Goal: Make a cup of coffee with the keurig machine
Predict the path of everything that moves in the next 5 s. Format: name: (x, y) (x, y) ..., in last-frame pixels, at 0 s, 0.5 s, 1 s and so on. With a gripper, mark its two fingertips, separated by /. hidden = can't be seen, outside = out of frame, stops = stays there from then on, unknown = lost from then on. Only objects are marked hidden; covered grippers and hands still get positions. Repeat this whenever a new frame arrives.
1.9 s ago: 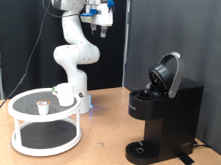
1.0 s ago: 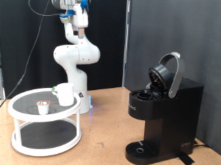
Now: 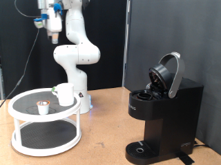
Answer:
gripper: (50, 41)/(53, 43) (44, 44)/(46, 47) (45, 48)/(47, 51) (45, 59)/(47, 62) (46, 75)/(47, 80) (44, 85)/(46, 90) (43, 93)/(44, 98) (44, 98)/(45, 104) (45, 100)/(47, 107) (44, 101)/(46, 107) (42, 101)/(44, 107)

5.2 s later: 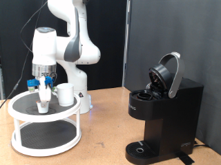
white coffee pod with orange rim: (43, 106) (42, 99) (43, 90) (57, 83) (74, 75) (90, 68) (105, 61) (122, 59) (130, 61) (134, 65) (139, 73)
gripper: (42, 102)/(43, 106) (42, 100)/(43, 103) (40, 88)/(41, 91) (57, 80)/(59, 82) (71, 74)/(73, 75) (95, 65)/(97, 65) (102, 60)/(104, 61) (119, 58)/(122, 59) (128, 58)/(132, 59) (129, 63)/(134, 64) (135, 70)/(141, 72)

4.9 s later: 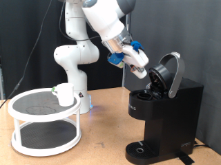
white coffee pod with orange rim: (139, 71) (141, 80) (141, 87) (141, 91) (141, 91) (143, 93) (144, 93) (144, 92) (145, 95) stops
gripper: (135, 68)/(140, 71) (136, 77)/(142, 80) (136, 83)/(142, 87) (137, 86)/(142, 90) (137, 87)/(143, 91) (135, 88)/(145, 95) (133, 82)/(145, 88) (133, 81)/(145, 87) (135, 81)/(147, 87) (134, 82)/(147, 88) (133, 81)/(144, 85)

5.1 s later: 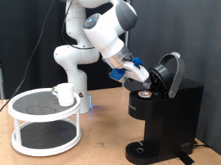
gripper: (133, 81)/(144, 85) (131, 73)/(141, 76) (132, 55)/(140, 55) (135, 45)/(143, 44) (151, 37)/(160, 36) (156, 36)/(167, 37) (170, 37)/(182, 38) (180, 37)/(194, 38) (179, 43)/(192, 45) (178, 50)/(185, 51) (179, 56)/(179, 56)

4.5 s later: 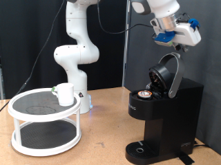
black coffee machine lid with silver handle: (166, 75) (166, 75) (164, 75) (157, 78) (154, 83) (152, 89) stops
gripper: (178, 50)/(185, 51) (179, 56)/(179, 56) (175, 53)/(175, 53) (157, 55)/(157, 55) (142, 64)/(142, 64) (133, 80)/(133, 80) (133, 85)/(133, 85) (139, 81)/(139, 81) (144, 64)/(144, 64) (139, 64)/(139, 64) (130, 62)/(130, 62)

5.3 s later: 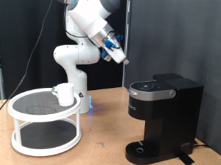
gripper: (127, 62)/(127, 62) (112, 62)/(112, 62) (106, 62)/(106, 62) (93, 66)/(93, 66) (87, 63)/(87, 63) (79, 61)/(79, 61) (62, 60)/(62, 60) (54, 63)/(54, 63) (52, 72)/(52, 72) (57, 79)/(49, 84) (59, 83)/(51, 90)

